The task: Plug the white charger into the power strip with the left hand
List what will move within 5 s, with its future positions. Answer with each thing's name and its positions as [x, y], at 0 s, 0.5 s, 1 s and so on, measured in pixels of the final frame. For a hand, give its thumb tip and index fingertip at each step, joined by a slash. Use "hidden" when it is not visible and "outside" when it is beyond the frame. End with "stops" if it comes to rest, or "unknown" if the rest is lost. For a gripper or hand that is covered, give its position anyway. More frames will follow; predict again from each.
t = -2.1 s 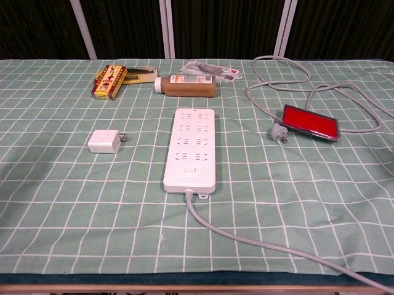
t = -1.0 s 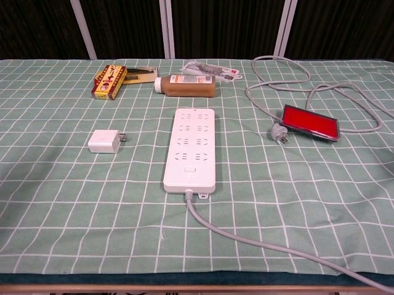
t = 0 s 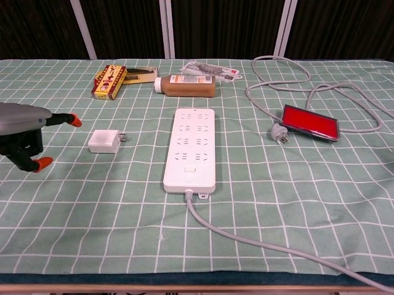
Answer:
white charger: [105, 141] [105, 141] [105, 141] [100, 146] [97, 149] [97, 149] [102, 149] [113, 147] [123, 145] [127, 144] [127, 144]
left robot hand: [51, 160]/[80, 124] [70, 169]/[95, 136] [71, 175]/[98, 141] [62, 189]/[92, 153] [48, 184]/[80, 149] [42, 174]/[72, 140] [54, 176]/[81, 144] [72, 172]/[101, 140] [80, 165]/[109, 129] [80, 157]/[103, 111] [93, 153]/[110, 111]

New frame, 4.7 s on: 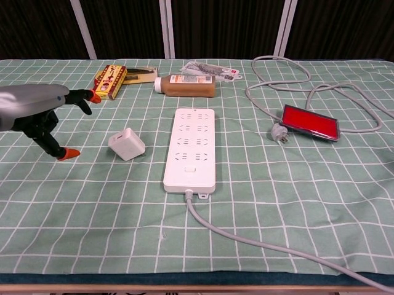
white charger: [127, 144] [127, 144] [127, 144] [126, 146] [122, 134] [123, 111] [148, 90] [169, 98] [178, 107] [181, 111] [182, 114]
left robot hand: [79, 153]/[99, 101] [102, 153]/[117, 118] [118, 152]/[131, 128] [123, 151]/[134, 134] [119, 138]/[132, 123] [119, 115]/[135, 101] [144, 92]/[161, 83] [167, 100]/[182, 92] [176, 109]/[192, 101] [179, 114]/[195, 106] [180, 117]/[196, 109]

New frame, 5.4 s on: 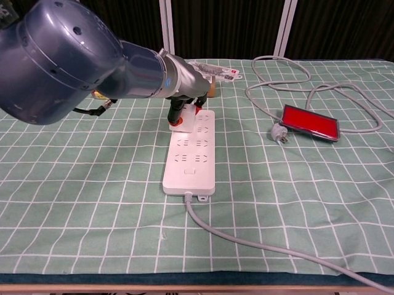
left robot hand: [181, 121]/[196, 113] [182, 124]/[195, 117] [178, 129]/[198, 114] [174, 128]/[200, 102] [197, 107]/[203, 87] [222, 93]/[209, 78] [222, 104]/[208, 91] [226, 108]/[213, 95] [233, 111]/[220, 98] [235, 115]/[223, 102] [229, 114]/[217, 101]

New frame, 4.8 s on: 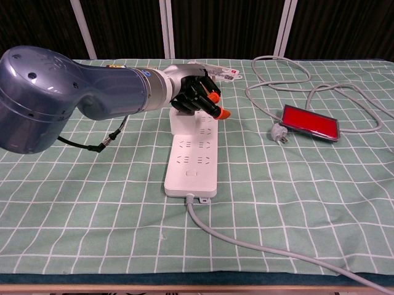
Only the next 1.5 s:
left robot hand: [229, 114]/[216, 101] [228, 113]/[217, 102] [182, 50]/[185, 33] outside

